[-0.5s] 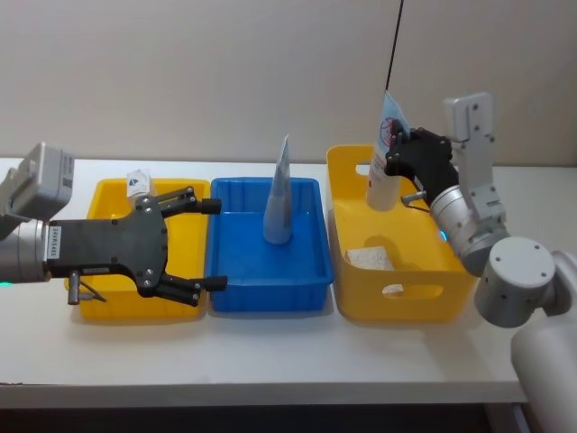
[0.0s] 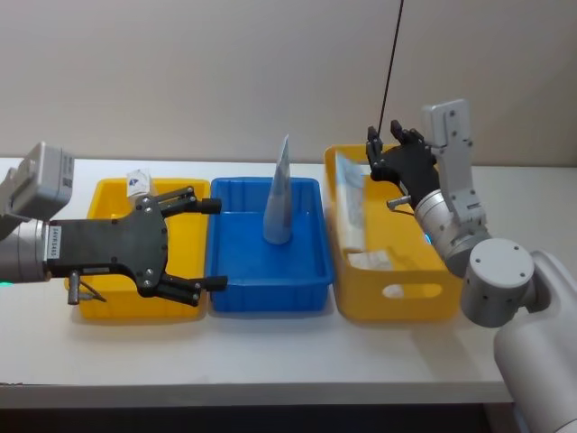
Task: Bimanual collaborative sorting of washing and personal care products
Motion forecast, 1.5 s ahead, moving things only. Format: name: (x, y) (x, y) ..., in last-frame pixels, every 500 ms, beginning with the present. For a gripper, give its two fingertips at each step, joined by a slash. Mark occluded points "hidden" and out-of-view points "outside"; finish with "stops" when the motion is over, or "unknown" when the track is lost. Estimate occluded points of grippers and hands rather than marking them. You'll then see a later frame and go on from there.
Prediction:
robot's right gripper: (374, 128)/(392, 123) (351, 131)/(393, 116) (328, 136)/(378, 114) (310, 161)/(358, 134)

